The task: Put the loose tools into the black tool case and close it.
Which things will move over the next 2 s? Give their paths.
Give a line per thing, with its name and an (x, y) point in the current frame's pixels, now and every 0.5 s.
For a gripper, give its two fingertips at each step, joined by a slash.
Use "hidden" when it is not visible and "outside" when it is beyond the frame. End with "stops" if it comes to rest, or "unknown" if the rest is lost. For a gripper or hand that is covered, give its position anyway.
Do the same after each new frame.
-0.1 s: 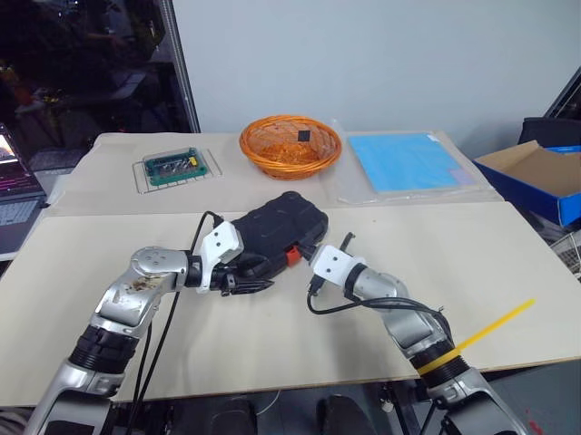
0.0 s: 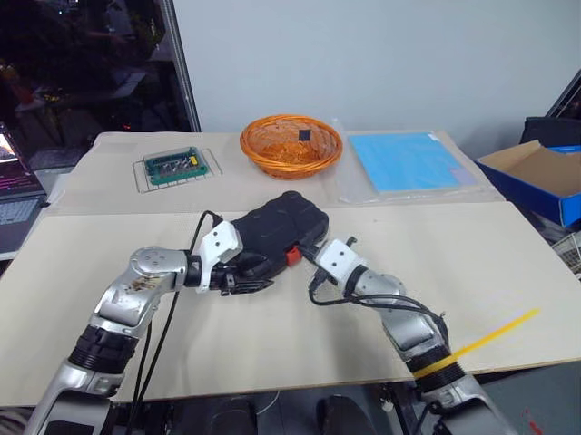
left gripper: (268, 259)/(274, 283) (267, 255)/(275, 280) (267, 252)/(275, 278) (259, 255)/(266, 282) (213, 269)/(231, 303)
right gripper: (298, 244)/(295, 247) (299, 246)/(296, 250) (298, 248)/(295, 252) (309, 253)/(304, 260) (395, 282)/(377, 310)

